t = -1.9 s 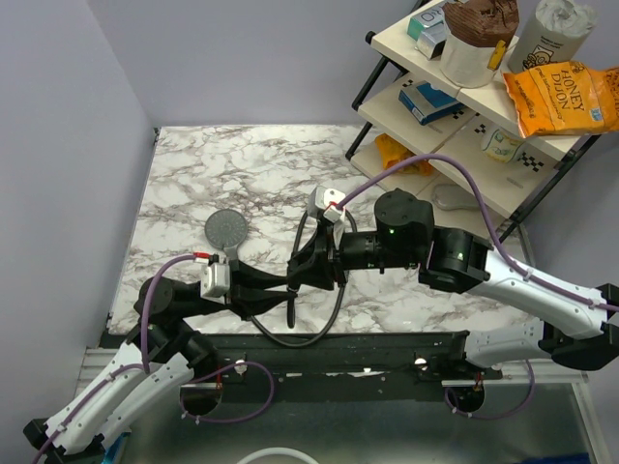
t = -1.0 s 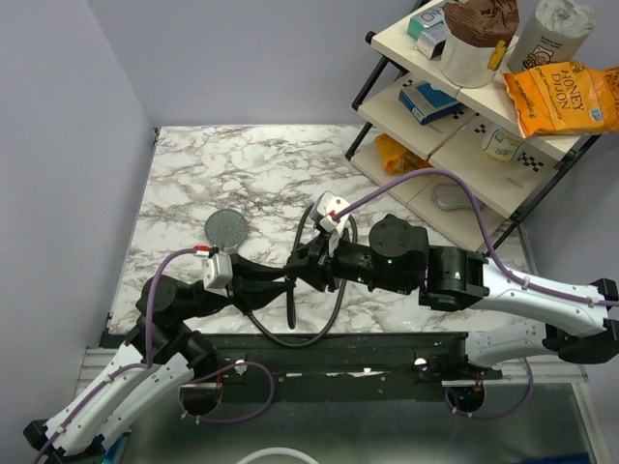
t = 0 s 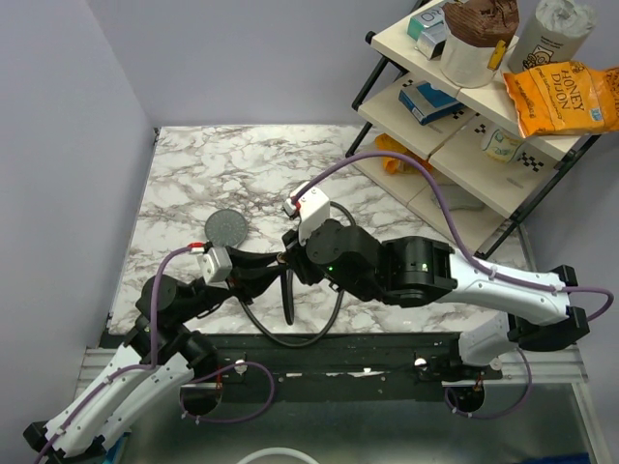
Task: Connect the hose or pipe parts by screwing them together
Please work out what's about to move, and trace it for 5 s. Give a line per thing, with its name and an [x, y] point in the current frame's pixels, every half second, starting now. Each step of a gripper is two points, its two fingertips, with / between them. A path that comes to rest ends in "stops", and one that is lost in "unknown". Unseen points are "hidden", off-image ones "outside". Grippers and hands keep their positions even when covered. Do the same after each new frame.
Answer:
black T-shaped pipe fitting: [291, 249] [298, 264] [293, 279] [287, 295] [283, 292] [285, 293] [287, 291] [289, 286] [291, 280] [292, 273] [291, 271]
robot's left gripper: [285, 257]/[288, 263] [293, 292]/[293, 300] [293, 309]/[292, 317] [293, 309]/[292, 317] [293, 309]/[292, 317] [293, 309]/[291, 317] [293, 307]/[292, 316] [294, 304]/[293, 312] [294, 295]/[294, 302] [293, 286]/[294, 293] [291, 277]/[292, 284]
robot's right gripper: [285, 252]/[295, 244] [302, 241]/[307, 227] [293, 301]/[289, 285] [289, 316]/[283, 302] [283, 309]/[278, 296] [286, 307]/[281, 294] [286, 309]/[281, 295] [286, 305]/[282, 292] [287, 296]/[285, 282] [285, 285]/[283, 272] [290, 286]/[288, 273]

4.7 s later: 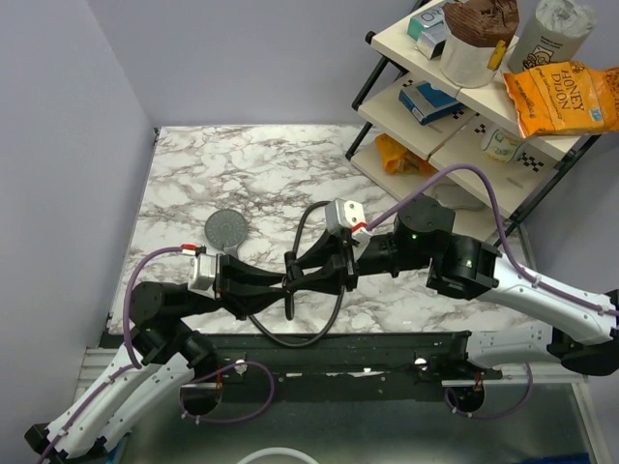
robot's left gripper: [292, 280]/[293, 287] [291, 277]/[292, 284] [291, 284]/[292, 291] [292, 285]/[292, 293] [292, 287]/[292, 294] [294, 288]/[294, 296] [295, 284]/[296, 291] [295, 283]/[296, 289] [293, 275]/[294, 281] [291, 271]/[292, 277] [284, 260]/[287, 266]
robot's right gripper: [288, 283]/[287, 269] [289, 286]/[287, 272] [280, 282]/[279, 268] [284, 283]/[283, 270] [286, 284]/[285, 271] [282, 285]/[282, 272] [286, 280]/[286, 268] [283, 277]/[286, 266] [287, 267]/[292, 258] [286, 261]/[293, 252] [281, 253]/[291, 246]

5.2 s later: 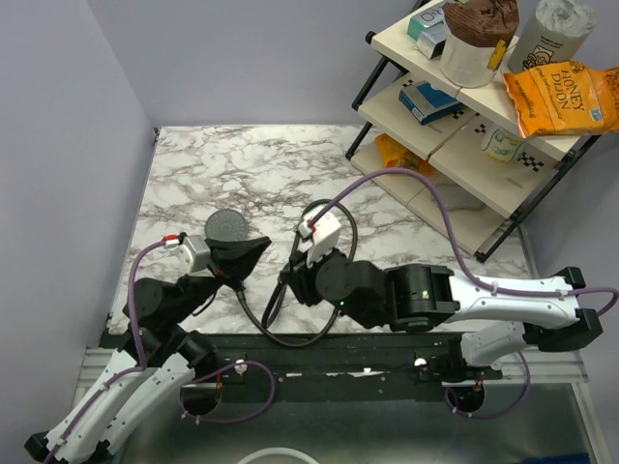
black T-shaped pipe fitting: [293, 270] [306, 265] [319, 261] [308, 269] [296, 276] [291, 276] [286, 275] [289, 274] [291, 276] [292, 283] [293, 289]
robot's left gripper: [270, 239]/[270, 239] [267, 238]/[269, 240] [288, 260]/[295, 301] [294, 269]/[297, 295] [295, 284]/[295, 293] [293, 281]/[294, 289] [291, 277]/[292, 285] [289, 275]/[291, 283] [289, 289]/[289, 297] [288, 300]/[287, 309] [289, 302]/[287, 311]
robot's right gripper: [283, 269]/[292, 263] [291, 275]/[300, 268] [313, 259]/[322, 250] [288, 282]/[295, 271] [284, 280]/[291, 269] [277, 273]/[286, 264] [267, 279]/[292, 253] [268, 265]/[297, 233] [311, 223]/[333, 196] [318, 281]/[318, 230] [306, 302]/[293, 255]

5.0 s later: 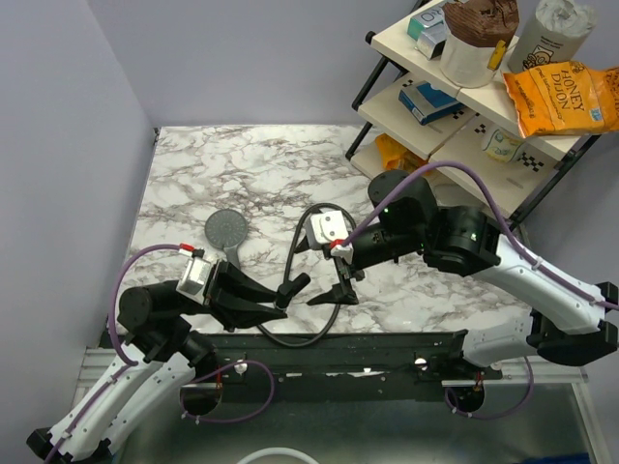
black T-shaped pipe fitting: [293, 289] [293, 287] [292, 284] [290, 282] [284, 275] [276, 260] [277, 254] [275, 268] [285, 261] stops
robot's left gripper: [289, 302]/[287, 311] [290, 300]/[289, 309] [289, 296]/[288, 305] [289, 291]/[289, 300] [288, 289]/[288, 298] [284, 266]/[286, 272] [281, 259]/[282, 262] [278, 253]/[286, 291] [286, 268]/[291, 303] [286, 261]/[290, 281] [287, 272]/[287, 272]
robot's right gripper: [307, 301]/[295, 254] [300, 306]/[285, 270] [294, 308]/[282, 281] [287, 301]/[278, 275] [284, 296]/[277, 275] [275, 272]/[275, 264] [274, 259]/[275, 251] [270, 281]/[271, 274] [279, 271]/[280, 263] [277, 274]/[278, 267] [275, 269]/[277, 262]

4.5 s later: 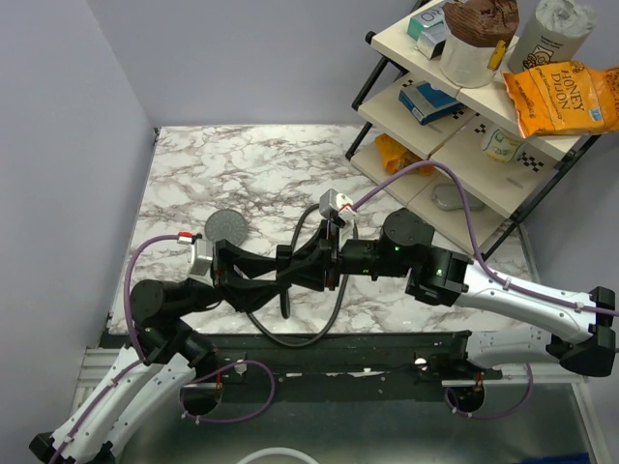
black T-shaped pipe fitting: [284, 262] [288, 259] [297, 253] [321, 241] [345, 239] [357, 271] [364, 290] stops
robot's left gripper: [287, 262]/[290, 280] [287, 272]/[287, 272] [286, 275]/[286, 275] [286, 272]/[286, 272] [289, 271]/[289, 271] [295, 293]/[295, 293] [299, 306]/[299, 306] [297, 302]/[297, 302] [295, 299]/[295, 299] stops
robot's right gripper: [277, 274]/[278, 267] [275, 269]/[276, 261] [273, 271]/[276, 256] [276, 253]/[280, 245] [335, 234]/[343, 230] [359, 266]/[367, 264] [350, 268]/[379, 264] [356, 288]/[378, 291] [357, 290]/[380, 297] [353, 259]/[376, 268] [357, 250]/[382, 265]

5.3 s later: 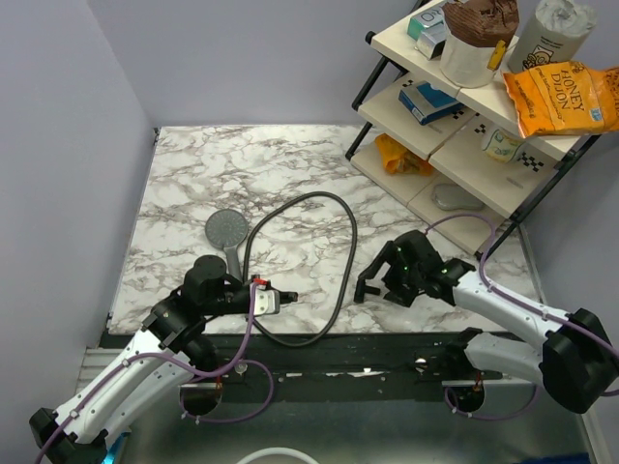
black T-shaped pipe fitting: [364, 290] [360, 288] [358, 285] [358, 285] [358, 285] [358, 280] [358, 280] [358, 280] [352, 276] [352, 272] [374, 282]
robot's left gripper: [292, 299]/[292, 299] [292, 298]/[292, 298] [290, 297]/[290, 297] [293, 286]/[293, 286] [294, 277]/[294, 277] [293, 279]/[293, 279] [292, 282]/[292, 282] stops
robot's right gripper: [362, 275]/[385, 295] [353, 266]/[375, 286] [343, 228]/[369, 243] [351, 272]/[371, 294] [348, 283]/[367, 307] [358, 261]/[373, 286] [373, 248]/[388, 269] [368, 279]/[381, 299] [355, 274]/[367, 292] [356, 264]/[361, 270] [381, 275]/[387, 277]

